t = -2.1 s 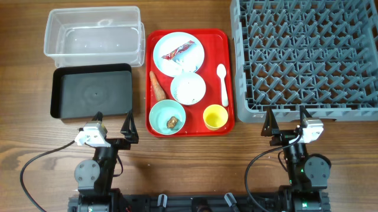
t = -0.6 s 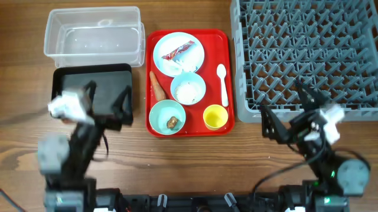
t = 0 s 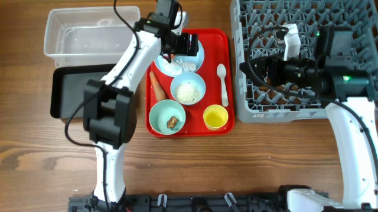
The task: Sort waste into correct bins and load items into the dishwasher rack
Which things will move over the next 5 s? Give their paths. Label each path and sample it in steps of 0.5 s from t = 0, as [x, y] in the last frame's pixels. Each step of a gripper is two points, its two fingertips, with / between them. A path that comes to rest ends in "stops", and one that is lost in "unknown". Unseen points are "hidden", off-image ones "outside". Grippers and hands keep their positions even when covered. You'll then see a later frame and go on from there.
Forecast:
red wrapper: [178, 50] [180, 50] [112, 12] [120, 42] [120, 42] [120, 42] hidden hidden [122, 37] stops
crumpled white tissue: [183, 65] [183, 65] [183, 65] [183, 65] hidden hidden hidden hidden [115, 52] stops
light blue bowl: [188, 88] [188, 88] [188, 88] [188, 88] [188, 88] [188, 88] [188, 88] [188, 88] [188, 88] [187, 86] [167, 79]
robot's left gripper: [173, 48]/[198, 49] [177, 56]/[177, 56] [104, 26]/[109, 23] [166, 42]/[192, 38] [182, 66]/[183, 65] [101, 9]/[102, 9] [102, 26]/[129, 14] [166, 76]/[191, 78] [191, 81]/[213, 82] [204, 90]/[205, 90] [183, 72]/[183, 72]

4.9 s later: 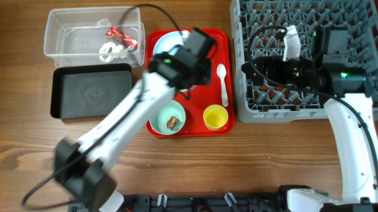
light blue bowl: [182, 75] [107, 94] [94, 86] [93, 74] [105, 70] [134, 60] [181, 79] [195, 90] stops
white rice: hidden [104, 98] [91, 102] [95, 100] stops
green bowl: [167, 117] [167, 117] [167, 117] [167, 117] [167, 117] [167, 117] [167, 117] [167, 117] [167, 117] [145, 104] [114, 81]
robot's left gripper: [200, 72]/[200, 72] [119, 81]/[119, 81] [92, 77]/[92, 77] [84, 64]/[84, 64] [92, 62]/[92, 62] [112, 55]/[112, 55] [206, 89]/[206, 89] [185, 95]/[199, 98] [179, 121]/[189, 122] [176, 113]/[176, 113] [106, 70]/[106, 70]

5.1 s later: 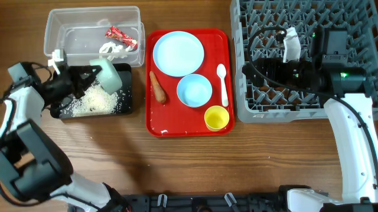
green bowl: [107, 75] [134, 94] [162, 113] [169, 116] stops
carrot: [157, 87] [157, 87] [157, 87] [157, 87] [157, 87] hidden hidden hidden [85, 100] stops
yellow cup: [217, 118] [217, 118] [217, 118] [217, 118] [217, 118] [217, 118] [217, 118] [217, 118] [216, 118] [215, 119] [209, 112]
robot's left gripper: [102, 68]/[102, 68] [153, 87]/[153, 87] [185, 118]/[188, 119] [160, 81]/[176, 78] [154, 90]/[165, 87] [153, 81]/[156, 80] [78, 89]/[79, 86] [84, 104]/[85, 95] [106, 77]/[117, 65] [198, 111]/[215, 116] [208, 115]/[208, 115]

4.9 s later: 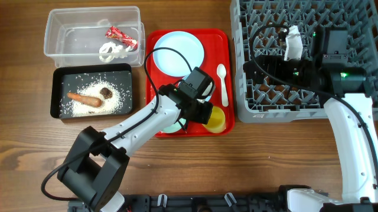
yellow cup: [214, 120] [191, 82] [177, 58] [178, 58] [177, 56] [177, 55] [181, 57] [190, 56] [209, 46] [232, 45] [246, 69]
robot's left gripper: [204, 115]/[206, 115] [193, 87]/[193, 87] [175, 65]/[175, 65] [175, 64]/[175, 64] [172, 62]/[172, 62] [174, 64]/[174, 64] [174, 64]/[174, 64] [176, 65]/[176, 65] [178, 67]/[177, 66] [173, 69]/[177, 66] [154, 75]/[167, 72]
robot's right gripper: [244, 67]/[268, 67] [242, 58]/[265, 55] [195, 70]/[199, 54] [182, 68]/[185, 58] [182, 66]/[182, 55] [184, 64]/[184, 46] [188, 61]/[188, 46] [192, 68]/[188, 51] [187, 70]/[182, 54] [235, 42]/[239, 39] [269, 86]/[289, 90]

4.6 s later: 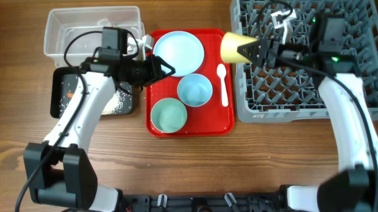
light blue bowl: [194, 90] [194, 90] [194, 90] [194, 90] [197, 86] hidden hidden hidden hidden [251, 19] [251, 19]
yellow cup: [238, 48] [248, 74] [258, 100] [258, 100] [258, 100] [258, 100] [258, 100] [258, 100] [258, 100] [258, 100] hidden
robot's left gripper: [167, 74]/[174, 71] [152, 74]/[165, 71] [150, 74]/[165, 71] [133, 75]/[154, 68] [121, 78]/[145, 67] stops
robot's right gripper: [239, 49]/[247, 49] [264, 88]/[285, 91] [248, 95]/[277, 99] [214, 62]/[236, 62] [213, 86]/[214, 86] [230, 54]/[230, 54] outside outside [243, 14]/outside [207, 42]/[232, 27] [175, 114]/[191, 115]

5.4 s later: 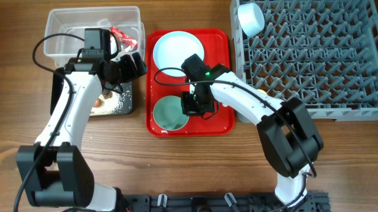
green bowl: [171, 113] [239, 71] [280, 46] [281, 49] [282, 51] [276, 56] [266, 62] [258, 67] hidden [258, 67] [258, 67]
robot's right gripper: [188, 114]/[188, 114] [281, 43]/[281, 44] [279, 43]/[280, 43] [284, 42]/[284, 41] [282, 42]/[282, 41] [284, 49]/[284, 48] [255, 56]/[258, 50] [225, 49]/[246, 31] [192, 50]/[220, 48] [195, 58]/[208, 62] [203, 66]/[203, 66]

